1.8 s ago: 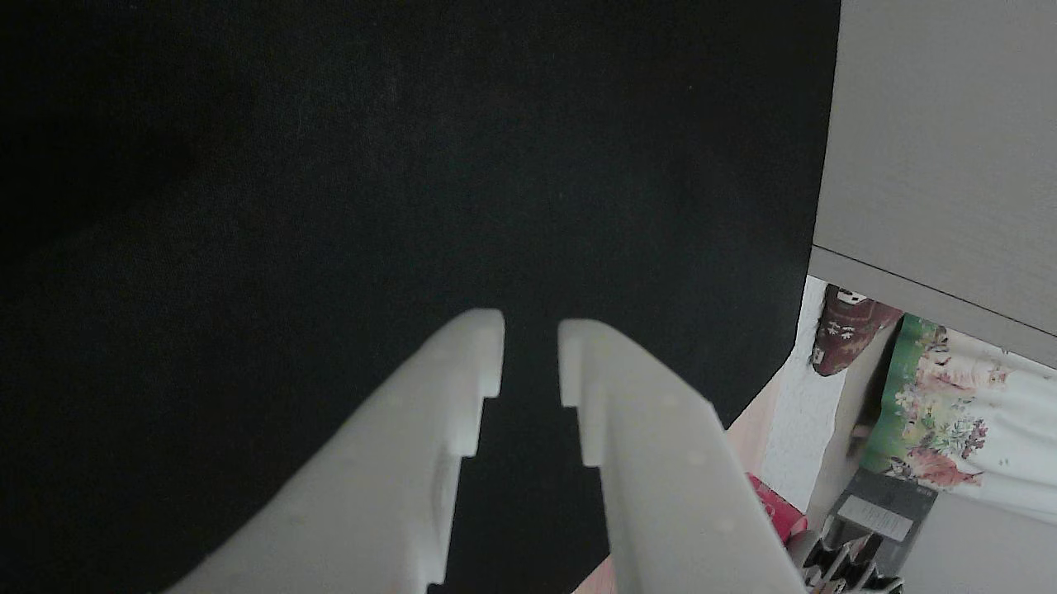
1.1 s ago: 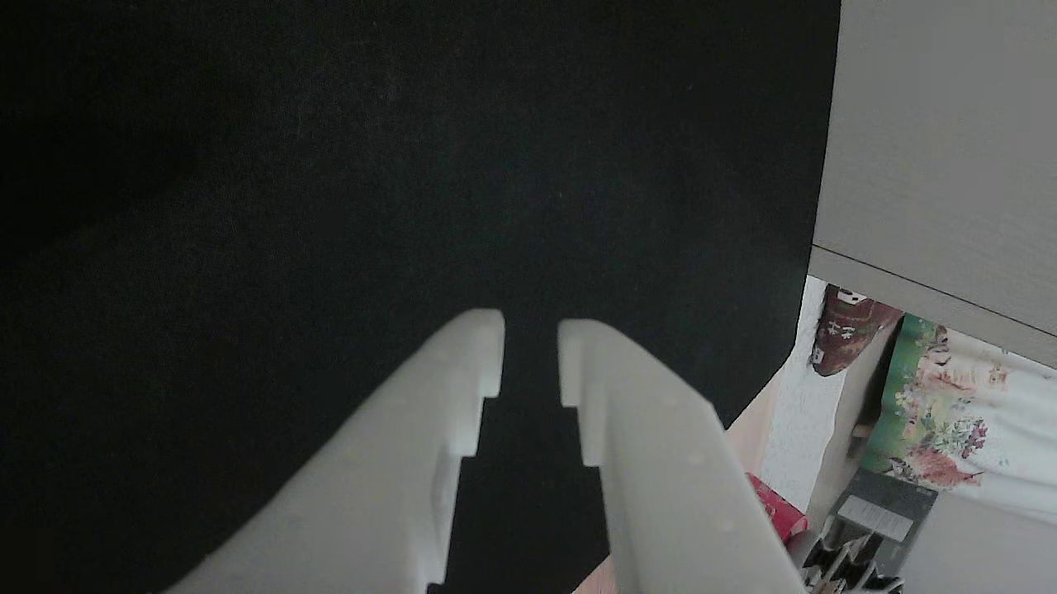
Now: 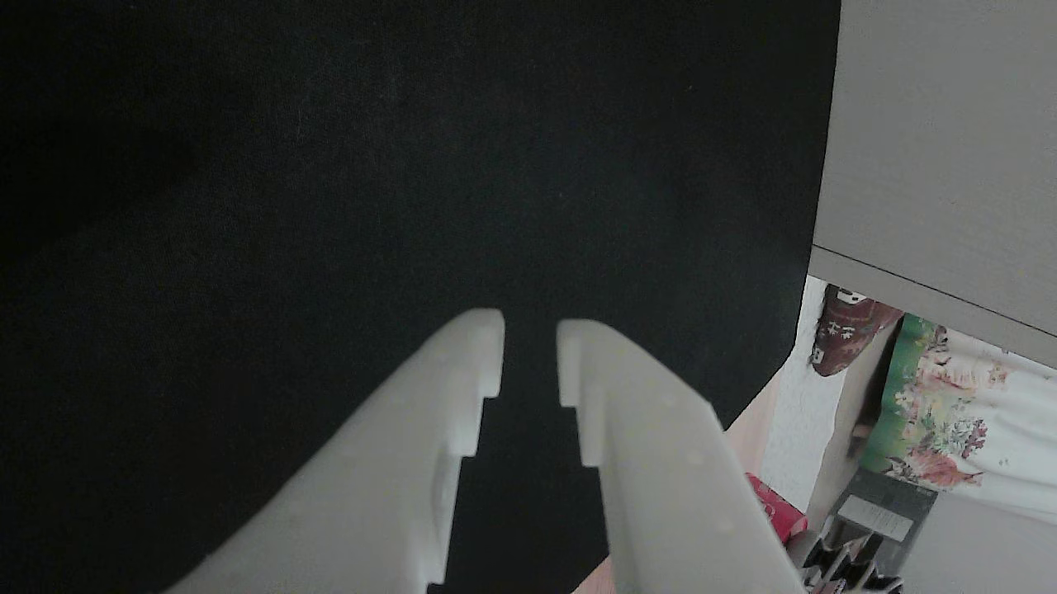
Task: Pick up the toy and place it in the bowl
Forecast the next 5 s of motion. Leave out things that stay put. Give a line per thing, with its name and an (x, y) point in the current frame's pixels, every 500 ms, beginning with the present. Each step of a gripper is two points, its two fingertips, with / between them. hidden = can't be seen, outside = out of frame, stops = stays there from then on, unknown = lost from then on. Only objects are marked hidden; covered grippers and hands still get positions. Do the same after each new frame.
red toy meat cube: hidden hidden hidden hidden hidden (499, 46) (451, 128) (448, 229) (453, 249) (517, 247) (581, 246)
white robot gripper: (491, 314)/(570, 323) (491, 314)/(570, 323) (491, 314)/(570, 323) (491, 313)/(570, 323) (492, 311)/(570, 323) (492, 310)/(571, 322) (493, 310)/(573, 320) (494, 310)/(573, 320) (494, 310)/(573, 320) (494, 310)/(647, 320) (494, 310)/(721, 319)

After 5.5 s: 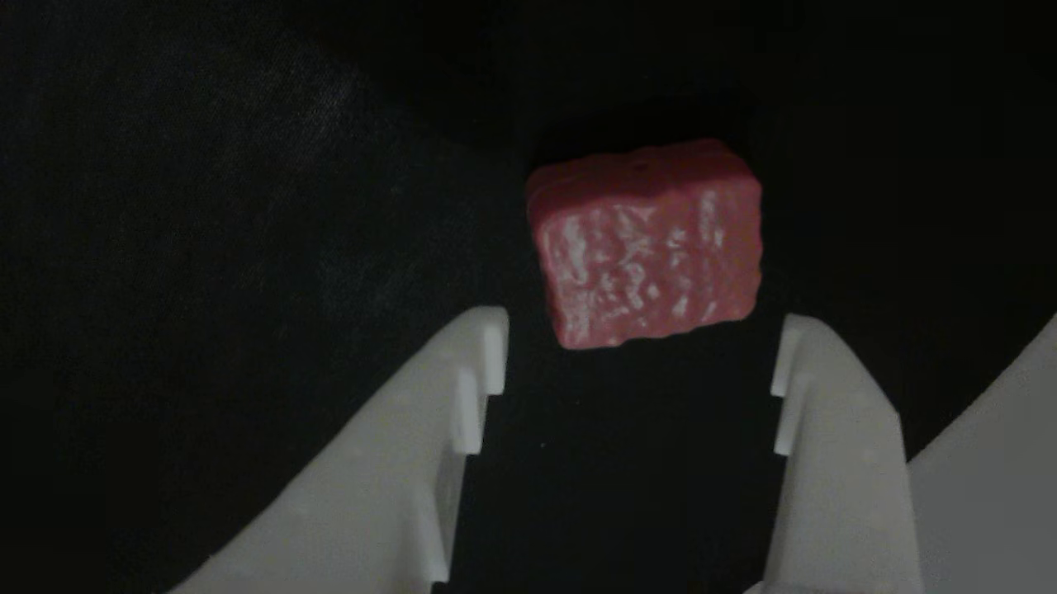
red toy meat cube: (646, 244) (705, 280) (757, 315) (752, 325) (706, 330) (637, 343) (637, 343) (637, 343) (636, 343) (637, 343) (582, 263)
white robot gripper: (494, 310)/(794, 318) (494, 310)/(927, 341) (494, 310)/(936, 343) (494, 310)/(910, 338) (492, 310)/(857, 330) (485, 309)/(791, 329) (484, 309)/(790, 329) (484, 309)/(789, 330) (484, 309)/(789, 330) (484, 309)/(789, 330) (486, 309)/(782, 326)

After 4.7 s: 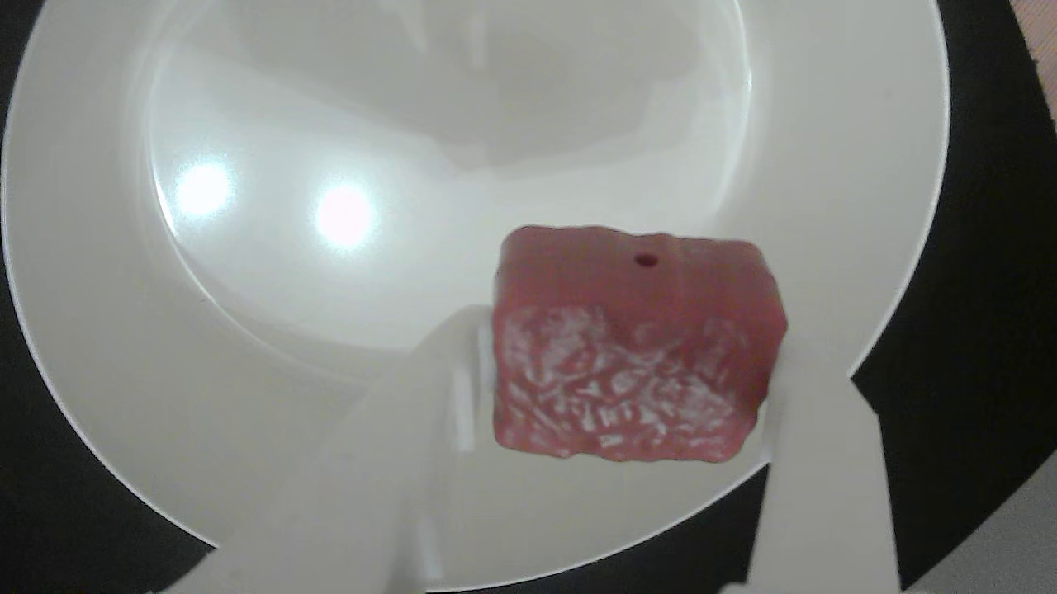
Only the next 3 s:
red toy meat cube: (637, 343) (544, 209) (350, 71) hidden hidden hidden hidden
white robot gripper: (484, 309)/(789, 330) (487, 310)/(776, 323) (491, 312)/(605, 320) (491, 313)/(584, 322) stops

